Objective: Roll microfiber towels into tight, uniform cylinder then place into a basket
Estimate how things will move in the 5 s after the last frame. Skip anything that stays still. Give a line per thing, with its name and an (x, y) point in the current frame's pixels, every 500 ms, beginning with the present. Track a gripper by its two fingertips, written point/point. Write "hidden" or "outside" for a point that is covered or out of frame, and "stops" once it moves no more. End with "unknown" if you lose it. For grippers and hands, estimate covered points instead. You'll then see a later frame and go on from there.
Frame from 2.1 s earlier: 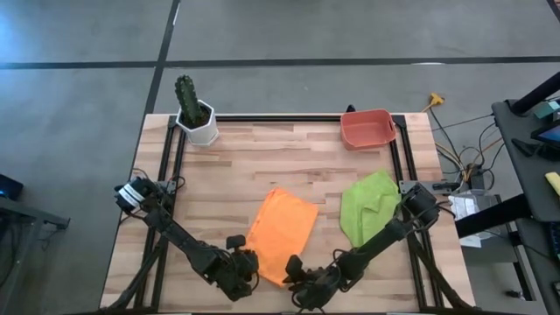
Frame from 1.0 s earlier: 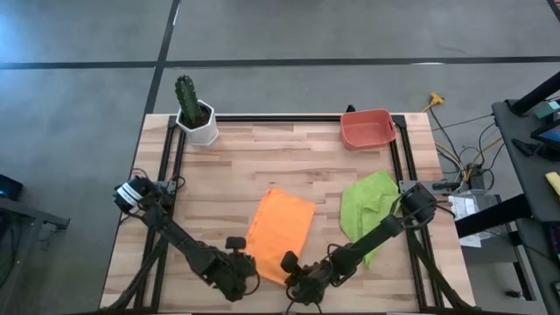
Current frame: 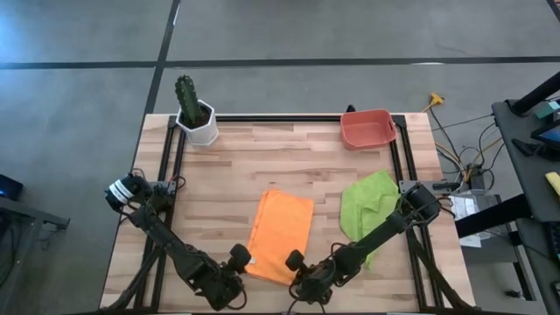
orange microfiber towel: (280, 235) (280, 235) (281, 235) (282, 235) (282, 236) (288, 252) (290, 245) (291, 241) (291, 238) (291, 234) (291, 232)
robot's left gripper: (246, 271)/(242, 277) (250, 270)/(246, 275) (254, 263)/(250, 269) (255, 268)/(252, 272) (256, 275)/(256, 275) (264, 289)/(264, 289) (273, 261)/(273, 261) (270, 242)/(270, 242) (271, 234)/(271, 234) (272, 225)/(272, 225) (269, 221)/(269, 221)
robot's right gripper: (293, 282)/(293, 282) (294, 282)/(294, 282) (293, 282)/(293, 282) (296, 280)/(296, 280) (300, 277)/(300, 277) (314, 288)/(314, 288) (315, 264)/(315, 264) (315, 239)/(315, 239) (315, 235)/(315, 235) (314, 227)/(314, 227) (313, 220)/(313, 220)

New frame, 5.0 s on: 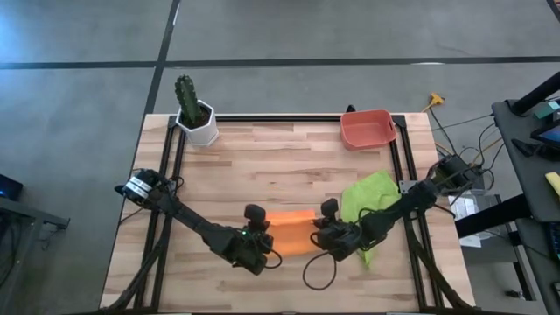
robot's left gripper: (269, 221)/(269, 221) (267, 212)/(267, 212) (263, 204)/(263, 204) (265, 211)/(265, 211) (265, 232)/(265, 232) (267, 246)/(267, 246) (265, 251)/(265, 251) (270, 245)/(270, 245) stops
robot's right gripper: (313, 220)/(313, 220) (311, 210)/(311, 210) (311, 202)/(311, 202) (310, 208)/(310, 208) (313, 232)/(313, 232) (316, 229)/(316, 229) (320, 227)/(320, 227) (319, 227)/(319, 227) (321, 235)/(318, 229) (320, 239)/(316, 235) (315, 241)/(311, 238)

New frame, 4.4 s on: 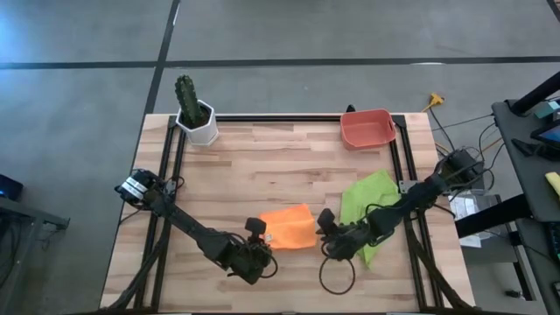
robot's left gripper: (269, 244)/(269, 244) (269, 243)/(269, 243) (269, 243)/(269, 243) (265, 233)/(265, 233) (264, 224)/(264, 224) (269, 243)/(269, 243) (264, 247)/(264, 247) (270, 249)/(270, 249) (272, 241)/(272, 245) stops
robot's right gripper: (320, 238)/(316, 233) (315, 242)/(311, 238) (313, 240)/(313, 240) (309, 226)/(309, 226) (308, 210)/(308, 210) (316, 222)/(316, 222) (319, 227)/(319, 227) (317, 227)/(317, 227) (322, 241)/(321, 238) (319, 246)/(314, 239) (315, 241)/(312, 237)

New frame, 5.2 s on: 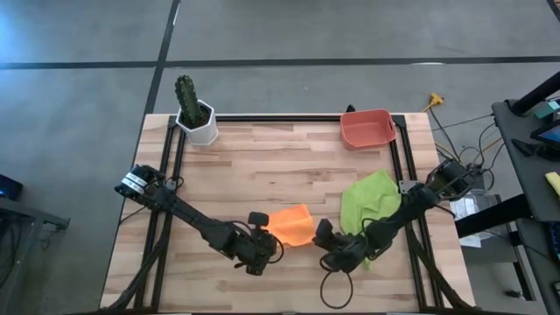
robot's left gripper: (273, 239)/(273, 244) (273, 239)/(273, 245) (273, 239)/(273, 245) (274, 239)/(273, 245) (272, 241)/(272, 247) (269, 240)/(269, 245) (265, 249)/(265, 249) (265, 250)/(265, 250) (265, 250)/(258, 258) (274, 240)/(264, 247) (274, 240)/(265, 248)
robot's right gripper: (314, 242)/(312, 239) (313, 242)/(310, 238) (311, 242)/(309, 237) (312, 239)/(310, 235) (312, 235)/(312, 234) (310, 222)/(310, 222) (314, 230)/(314, 230) (317, 237)/(314, 232) (323, 235)/(318, 229) (319, 232)/(313, 226) (313, 237)/(307, 231)

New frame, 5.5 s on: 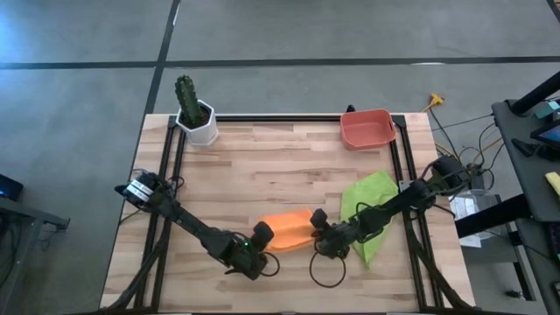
orange microfiber towel: (287, 230) (288, 236) (289, 241) (293, 238) (296, 234) stops
robot's left gripper: (265, 244)/(264, 246) (264, 246)/(264, 246) (277, 250)/(276, 252) (289, 249)/(286, 260) (297, 241)/(295, 253) (299, 228)/(297, 240) (299, 217)/(298, 229) (298, 219)/(296, 232) (294, 237)/(291, 251) (294, 230)/(291, 244) (293, 238)/(291, 246)

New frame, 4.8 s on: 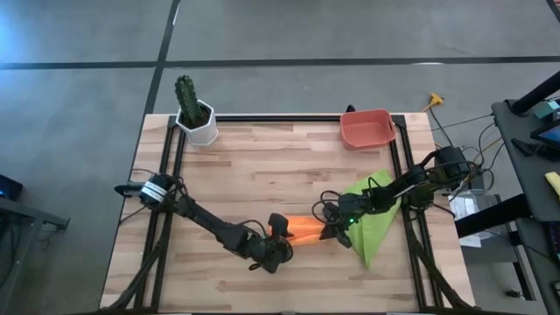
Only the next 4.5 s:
robot's left gripper: (294, 234)/(291, 246) (293, 243)/(293, 244) (297, 244)/(297, 244) (296, 243)/(296, 243) (296, 244)/(296, 244) (296, 245)/(296, 245) (293, 232)/(293, 232) (292, 227)/(292, 227) (291, 226)/(291, 226) (290, 234)/(289, 239)
robot's right gripper: (319, 237)/(319, 237) (319, 239)/(319, 238) (322, 243)/(321, 240) (328, 253)/(320, 242) (325, 244)/(318, 231) (323, 244)/(317, 233) (314, 246)/(309, 238) (310, 235)/(305, 225) (311, 232)/(310, 228) (312, 235)/(312, 234)

